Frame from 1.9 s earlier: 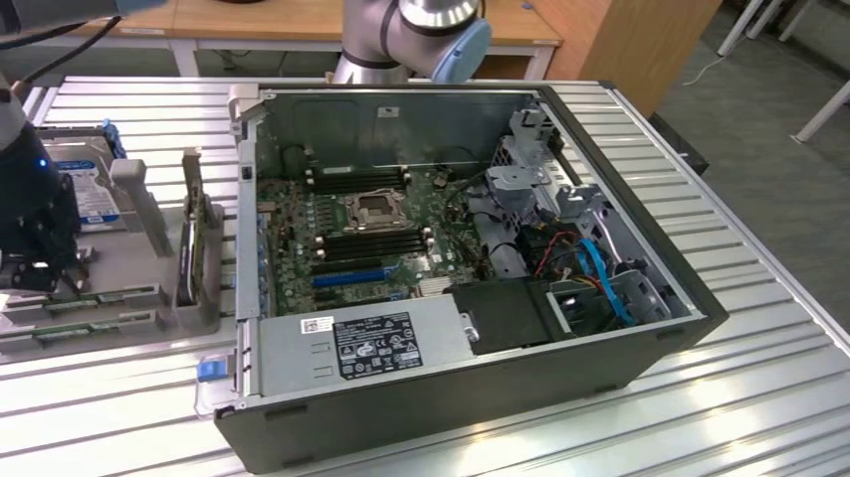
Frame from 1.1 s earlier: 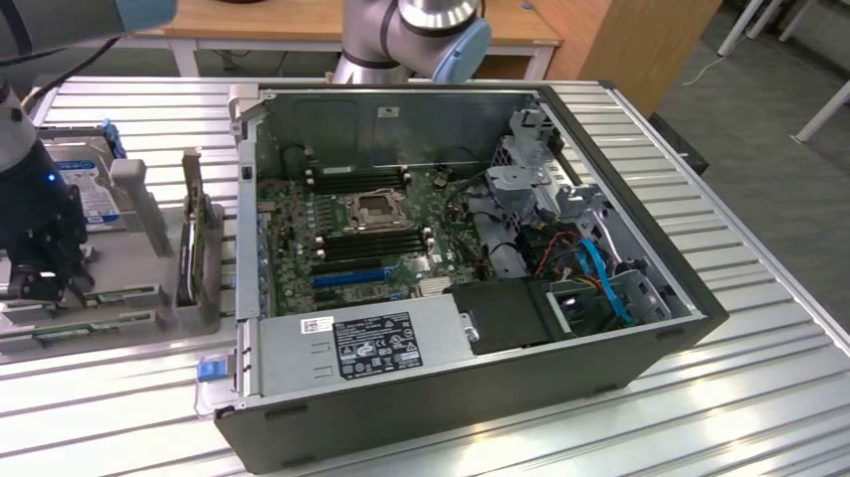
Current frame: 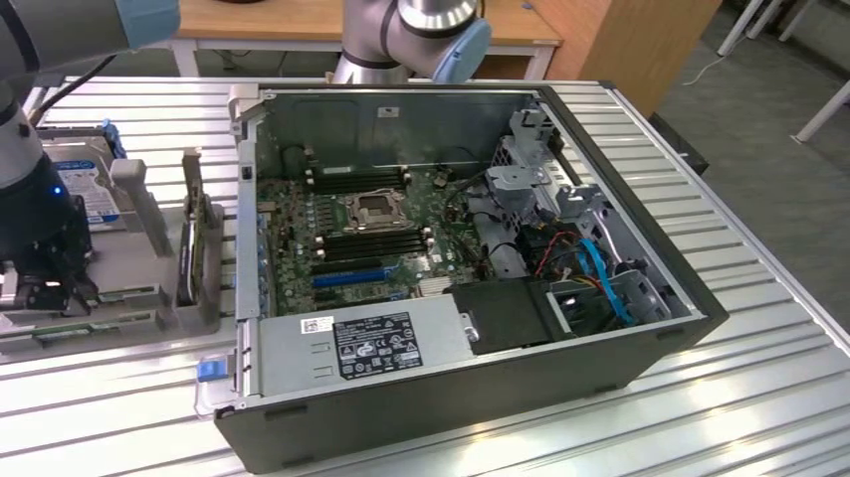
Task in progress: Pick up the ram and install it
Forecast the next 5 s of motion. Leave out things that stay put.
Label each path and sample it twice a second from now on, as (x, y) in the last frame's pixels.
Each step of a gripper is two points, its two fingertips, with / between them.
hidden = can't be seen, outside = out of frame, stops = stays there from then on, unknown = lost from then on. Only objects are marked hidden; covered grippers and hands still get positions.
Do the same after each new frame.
black robot gripper: (68, 317)/(78, 299) (69, 321)/(80, 304) (71, 324)/(81, 307) (73, 327)/(82, 310) (74, 330)/(84, 313) stops

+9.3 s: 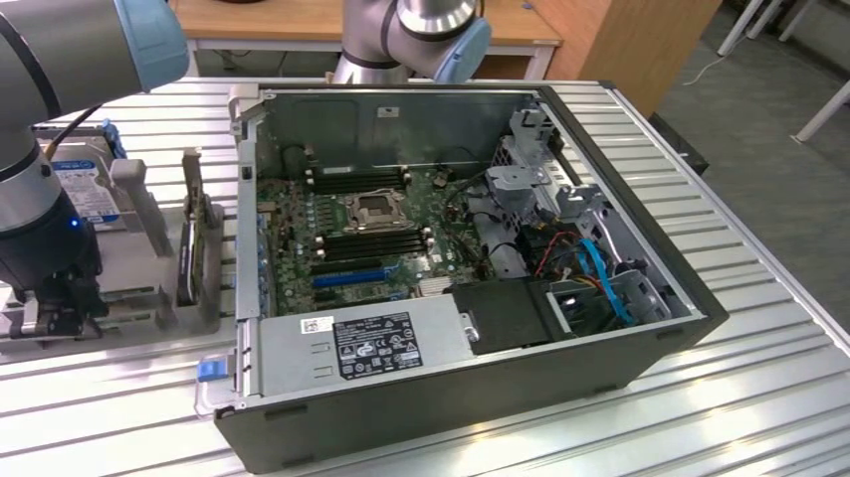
green RAM stick: (76, 329) (76, 328) (76, 328) (76, 327) (72, 323) (67, 317) (63, 312) (58, 306) (52, 296) (46, 285) (40, 274)
black robot gripper: (77, 334)/(86, 317) (78, 332)/(86, 318) (80, 331)/(85, 320) (81, 329)/(84, 322) (77, 324)/(80, 317) (73, 318)/(75, 312) (68, 313)/(71, 306) (63, 307)/(66, 301) (57, 298)/(60, 291) (50, 288)/(54, 281) (44, 278)/(47, 271)

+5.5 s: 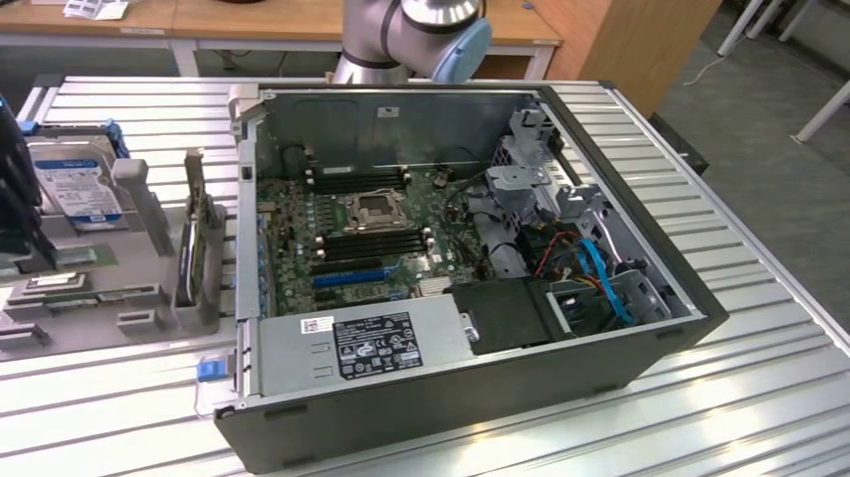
green RAM stick: (33, 264) (24, 246) (16, 228) (7, 211) (2, 195) (3, 183) (4, 171) (15, 164) (36, 163) (64, 163) (92, 162)
black robot gripper: (37, 268)/(41, 261) (27, 251)/(30, 244) (17, 234)/(20, 227) (6, 217)/(9, 210) (1, 201)/(4, 195) (3, 188)/(7, 182) (6, 175)/(9, 168) (19, 168)/(23, 162) (43, 167)/(45, 160) (76, 166)/(78, 159) (107, 165)/(109, 158)

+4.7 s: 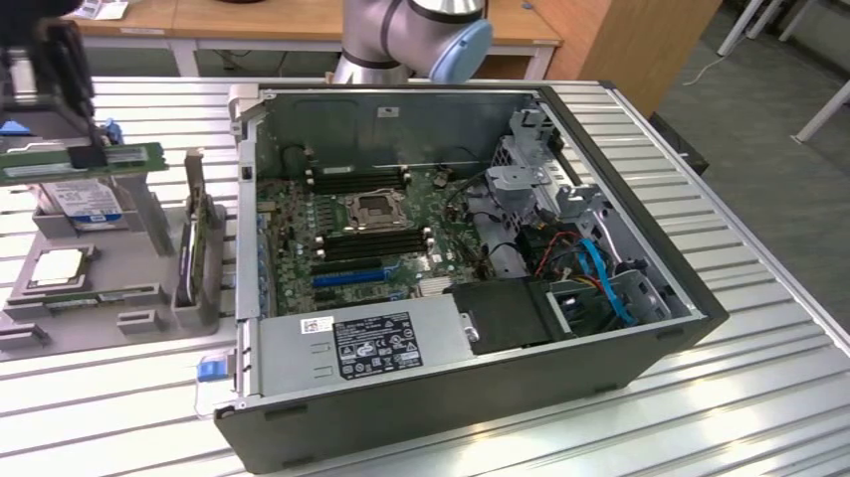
green RAM stick: (76, 163) (104, 162) (131, 161) (159, 160) (186, 159) (212, 158) (238, 157) (264, 156) (290, 155) (316, 154) (339, 152)
black robot gripper: (89, 166)/(92, 159) (119, 164)/(121, 158) (149, 163)/(151, 156) (179, 162)/(181, 155) (205, 161)/(206, 154) (231, 159)/(232, 153) (257, 158)/(258, 152) (283, 157)/(284, 150) (310, 156)/(310, 149) (337, 154)/(336, 148) (359, 152)/(357, 146)

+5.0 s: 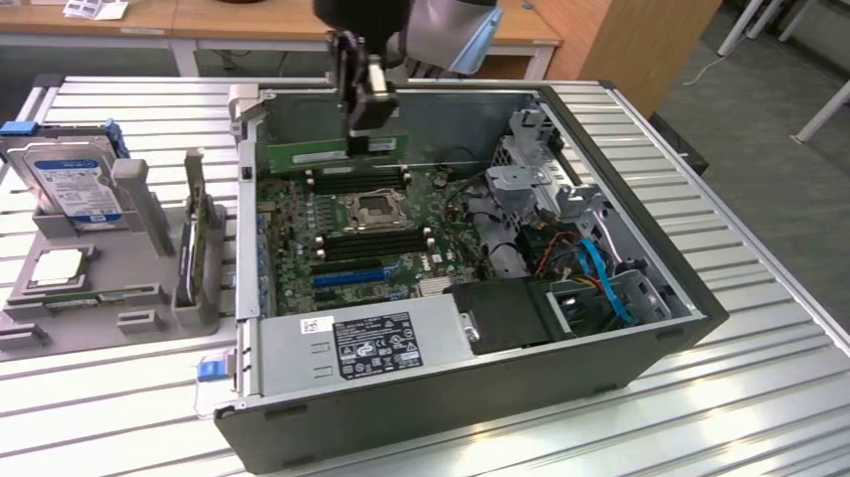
green RAM stick: (339, 152) (364, 151) (382, 151) (386, 151) (386, 151) (386, 151) (385, 151) (385, 149) (384, 146) (382, 139) (380, 134)
black robot gripper: (359, 152)/(357, 146) (384, 151)/(383, 145) (401, 151)/(399, 144) (405, 151)/(404, 144) (404, 151)/(403, 144) (404, 151)/(402, 144) (404, 151)/(402, 144) (403, 149)/(401, 143) (401, 146)/(399, 139) (399, 139)/(398, 132) (397, 134)/(396, 127)

